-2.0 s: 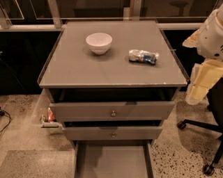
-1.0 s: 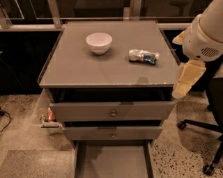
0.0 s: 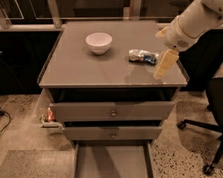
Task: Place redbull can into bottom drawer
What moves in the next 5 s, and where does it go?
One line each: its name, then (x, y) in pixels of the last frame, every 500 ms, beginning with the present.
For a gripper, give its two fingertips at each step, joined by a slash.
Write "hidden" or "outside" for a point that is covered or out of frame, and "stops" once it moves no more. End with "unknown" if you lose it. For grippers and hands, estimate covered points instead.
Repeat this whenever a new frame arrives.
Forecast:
crushed Red Bull can: (144, 57) (144, 57) (144, 57) (144, 57) (144, 57) (144, 57) (144, 57) (143, 56) (143, 56) (146, 58) (152, 65)
robot gripper with yellow fingers: (157, 77)/(156, 35) (150, 75)/(149, 37) (145, 72)/(144, 39) (146, 71)/(146, 39) (148, 70)/(148, 41) (147, 70)/(147, 44) (146, 65)/(146, 50) (146, 62)/(146, 51) (146, 62)/(146, 51) (150, 66)/(150, 53) (157, 73)/(156, 58)

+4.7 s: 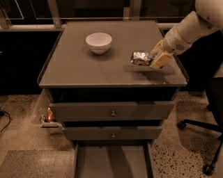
crushed Red Bull can: (147, 59) (154, 67) (161, 81) (160, 107) (160, 116) (156, 124) (154, 134) (154, 141) (153, 144) (151, 146) (144, 155)
robot gripper with yellow fingers: (152, 67)/(151, 54) (160, 77)/(158, 60) (165, 92)/(164, 74) (166, 119)/(165, 101) (166, 127)/(165, 110) (161, 135)/(161, 119) (158, 144)/(159, 129) (157, 151)/(158, 137) (155, 152)/(158, 139) (153, 155)/(155, 142) (146, 163)/(148, 151)

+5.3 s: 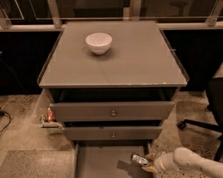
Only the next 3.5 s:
crushed Red Bull can: (141, 160) (138, 161) (135, 161) (130, 160) (127, 158) (126, 157) stops
robot gripper with yellow fingers: (143, 168)/(145, 156) (140, 169)/(142, 157) (136, 168)/(139, 157) (131, 167)/(134, 156) (128, 164)/(131, 154) (126, 163)/(129, 153) stops

